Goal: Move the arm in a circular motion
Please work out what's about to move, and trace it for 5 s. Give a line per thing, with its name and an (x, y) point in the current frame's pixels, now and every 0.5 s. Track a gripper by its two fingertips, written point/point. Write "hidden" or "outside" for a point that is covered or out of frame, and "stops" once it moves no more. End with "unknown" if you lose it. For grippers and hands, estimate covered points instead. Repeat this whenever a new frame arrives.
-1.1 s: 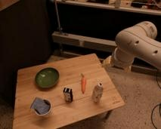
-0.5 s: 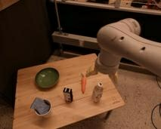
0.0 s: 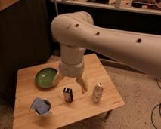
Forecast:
robot's right gripper: (56, 85)/(84, 90) (46, 88)/(73, 90) (59, 77)/(82, 77) (74, 65)/(94, 64) (96, 61)/(117, 61) (112, 69)/(136, 74) (104, 81)/(130, 86) (78, 86)/(103, 88) (55, 83)/(78, 81) (57, 69)/(77, 67) (73, 64)/(93, 63)

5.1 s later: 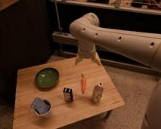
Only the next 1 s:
robot's right gripper: (77, 64)/(97, 64) (99, 65)/(121, 68) (107, 75)/(132, 79)

